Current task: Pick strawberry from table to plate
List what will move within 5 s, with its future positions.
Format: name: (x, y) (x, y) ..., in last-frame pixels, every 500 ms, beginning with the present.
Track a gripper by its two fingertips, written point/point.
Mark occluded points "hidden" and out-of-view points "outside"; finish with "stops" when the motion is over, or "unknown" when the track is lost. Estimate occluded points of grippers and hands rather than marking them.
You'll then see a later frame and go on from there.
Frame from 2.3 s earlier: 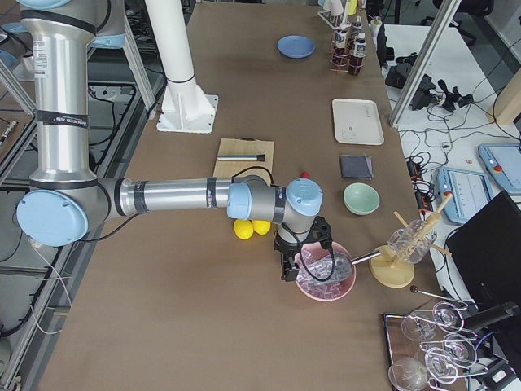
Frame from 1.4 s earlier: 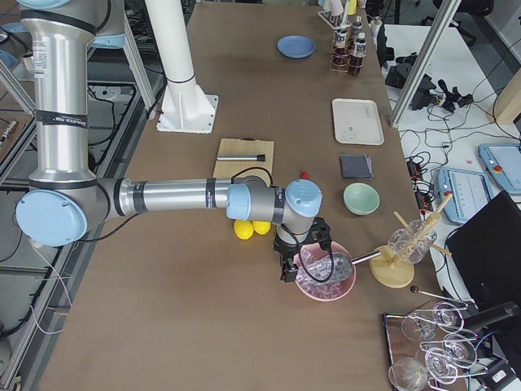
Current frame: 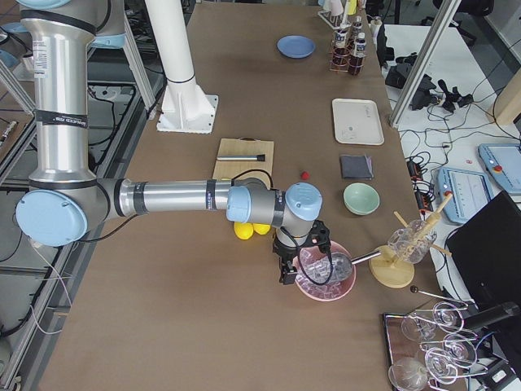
blue plate: (296, 46) (296, 46) (296, 46) (296, 46) (296, 46) (296, 46) (296, 46) (297, 46) (299, 46) (299, 53) (297, 75)
robot's left gripper: outside outside outside (306, 3)/(303, 9) (305, 24)/(303, 29) (301, 32)/(299, 37) (299, 35)/(297, 40) (296, 41)/(296, 42) (299, 38)/(299, 38) (299, 43)/(299, 43) (300, 73)/(300, 73)
robot's right gripper: (276, 253)/(282, 280) (282, 247)/(289, 274) (299, 222)/(310, 247) (303, 190)/(311, 213) (303, 178)/(309, 199) (303, 174)/(309, 194) stops

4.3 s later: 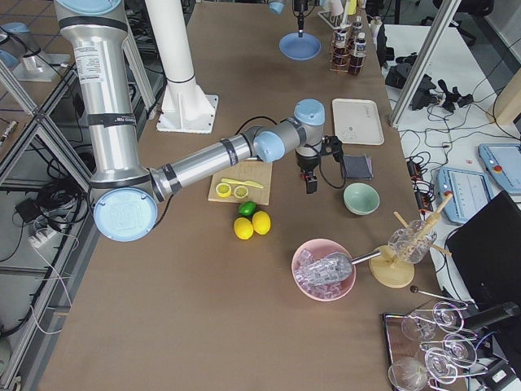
blue plate: (300, 46) (298, 68) (296, 89) (295, 111) (294, 112) stops
robot's left gripper: (300, 38)/(300, 39) (299, 65)/(300, 65) (298, 91)/(298, 91) (292, 101)/(292, 101) (290, 102)/(290, 103) (295, 84)/(296, 87) (298, 62)/(298, 65) stops
robot's right gripper: (304, 172)/(310, 192) (304, 172)/(310, 192) (304, 172)/(310, 192) (304, 172)/(310, 192) (304, 172)/(310, 192) (305, 162)/(310, 181) (303, 156)/(305, 173) (309, 163)/(311, 178) (302, 165)/(304, 179) (302, 166)/(303, 179) (304, 169)/(306, 181)

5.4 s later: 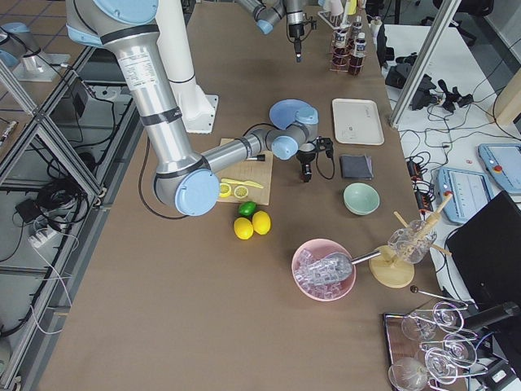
robot's left gripper: (298, 61)/(297, 63) (298, 60)/(298, 63) (303, 47)/(302, 51) (310, 14)/(307, 19) (308, 2)/(306, 7) (306, 2)/(303, 7) (305, 2)/(303, 7) (305, 2)/(303, 7) (305, 1)/(303, 6) outside outside
robot's right gripper: (304, 172)/(306, 182) (306, 168)/(307, 173) (304, 137)/(304, 143) (293, 117)/(292, 122) (290, 109)/(289, 114) (293, 115)/(291, 119) (293, 115)/(292, 120) (294, 111)/(292, 120) (306, 102)/(304, 115) (321, 127)/(324, 143) (323, 166)/(328, 186)

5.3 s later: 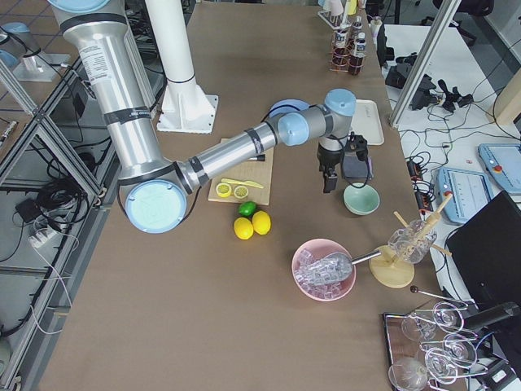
robot's right gripper: (313, 196)/(316, 218) (298, 237)/(299, 263) (295, 247)/(294, 274) (294, 247)/(293, 274) (292, 248)/(291, 275) (287, 252)/(285, 279) (283, 254)/(281, 281) stops

